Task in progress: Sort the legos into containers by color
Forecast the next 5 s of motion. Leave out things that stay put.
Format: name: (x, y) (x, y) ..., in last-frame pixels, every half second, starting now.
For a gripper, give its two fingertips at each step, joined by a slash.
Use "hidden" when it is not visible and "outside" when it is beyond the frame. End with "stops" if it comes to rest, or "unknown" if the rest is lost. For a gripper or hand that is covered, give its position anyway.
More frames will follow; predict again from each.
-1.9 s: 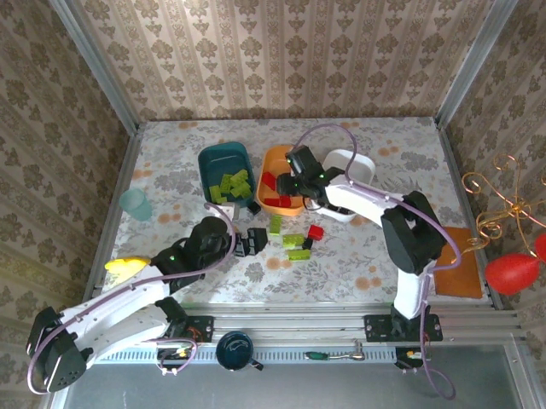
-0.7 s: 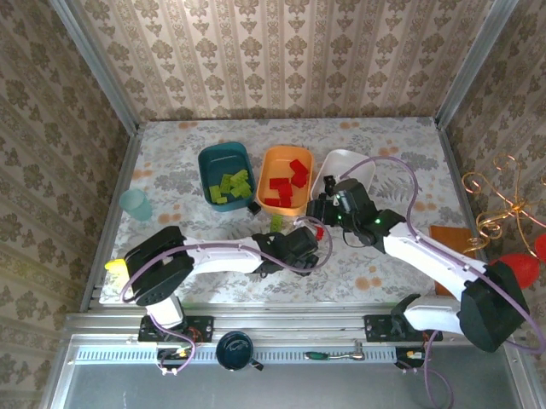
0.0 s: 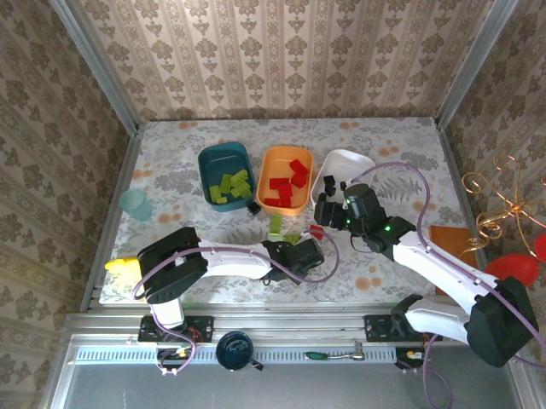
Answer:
small black lego brick: hidden hidden hidden (308, 243) (308, 243) hidden hidden hidden (334, 199) stops
robot's left gripper: (293, 257)/(302, 265) (293, 261)/(298, 266) (254, 215)/(261, 216) (215, 179)/(225, 177) (221, 173)/(247, 170) (240, 220)/(268, 223) (234, 224)/(263, 226) (237, 227)/(264, 230) (239, 228)/(266, 230) (241, 231)/(268, 234) (242, 231)/(269, 234)
robot's right gripper: (319, 209)/(340, 211) (322, 209)/(343, 211) (324, 215)/(345, 217) (327, 224)/(348, 226) (322, 231)/(342, 233) (304, 244)/(324, 243) (305, 242)/(312, 242) (321, 228)/(326, 228) (333, 187)/(344, 190) (318, 197)/(339, 201) (322, 230)/(343, 236)

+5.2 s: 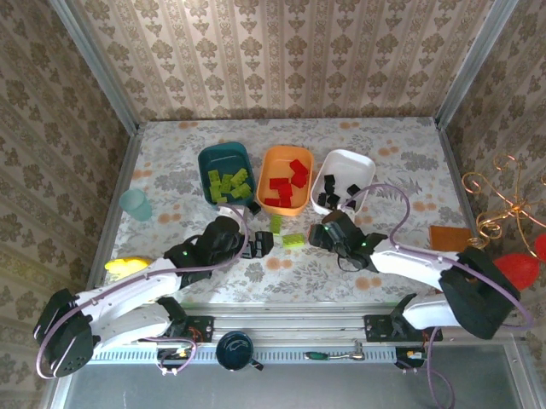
small red lego brick: (316, 232) hidden hidden hidden hidden (284, 180) (284, 180) (284, 180) (284, 180) (284, 180) hidden
robot's left gripper: (242, 233)/(269, 236) (242, 234)/(269, 236) (242, 235)/(269, 237) (242, 237)/(269, 240) (241, 235)/(268, 238) (239, 237)/(265, 239) (238, 238)/(265, 240) (235, 238)/(262, 240) (233, 237)/(259, 238) (215, 234)/(243, 233) (204, 238)/(234, 237)
robot's right gripper: (315, 233)/(336, 237) (308, 230)/(327, 234) (316, 234)/(327, 236) (327, 230)/(338, 231) (291, 189)/(303, 189) (281, 172)/(298, 173) (281, 180)/(303, 180) (296, 234)/(319, 230) (282, 242)/(309, 236) (277, 236)/(289, 232) (227, 178)/(241, 175)

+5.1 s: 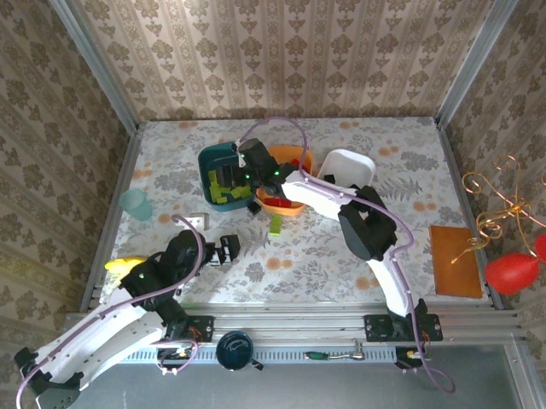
lime green lego brick: (275, 225) (275, 225) hidden hidden hidden hidden hidden hidden hidden (244, 188) (244, 188)
robot's left gripper: (204, 238)/(234, 237) (218, 238)/(246, 239) (262, 227)/(279, 232) (271, 225)/(282, 230) (258, 218)/(267, 220) (226, 183)/(240, 181) (231, 188)/(252, 187) (239, 232)/(252, 232) (238, 217)/(253, 216) (240, 210)/(255, 207) (236, 218)/(250, 216)
robot's right gripper: (220, 175)/(240, 171) (246, 185)/(270, 180) (291, 207)/(315, 204) (304, 208)/(329, 206) (305, 209)/(330, 207) (305, 211)/(330, 210) (306, 213)/(330, 211) (307, 217)/(331, 216) stops

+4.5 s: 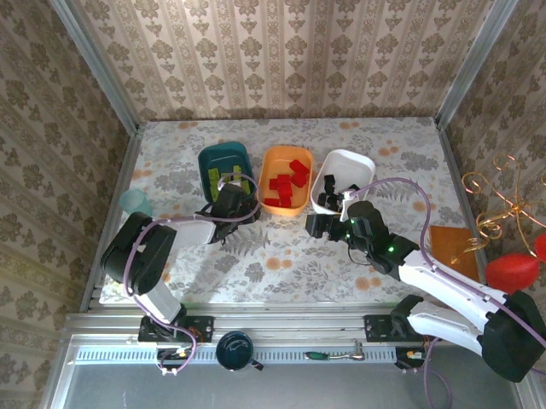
small black lego brick: (254, 208) hidden hidden hidden hidden hidden hidden (347, 175) stops
robot's left gripper: (240, 210)/(255, 207) (237, 218)/(250, 215) (235, 230)/(255, 229) (237, 230)/(255, 231) (242, 227)/(253, 229) (286, 205)/(297, 207) (326, 179)/(346, 183) (280, 178)/(308, 185) (186, 199)/(219, 197) (157, 202)/(188, 199) (166, 190)/(196, 191)
robot's right gripper: (309, 217)/(333, 216) (310, 216)/(334, 215) (310, 218)/(335, 217) (311, 216)/(335, 215) (312, 216)/(336, 215) (332, 211)/(358, 213) (340, 214)/(368, 217) (335, 215)/(364, 218) (346, 211)/(377, 217) (357, 206)/(388, 215) (377, 191)/(410, 203)

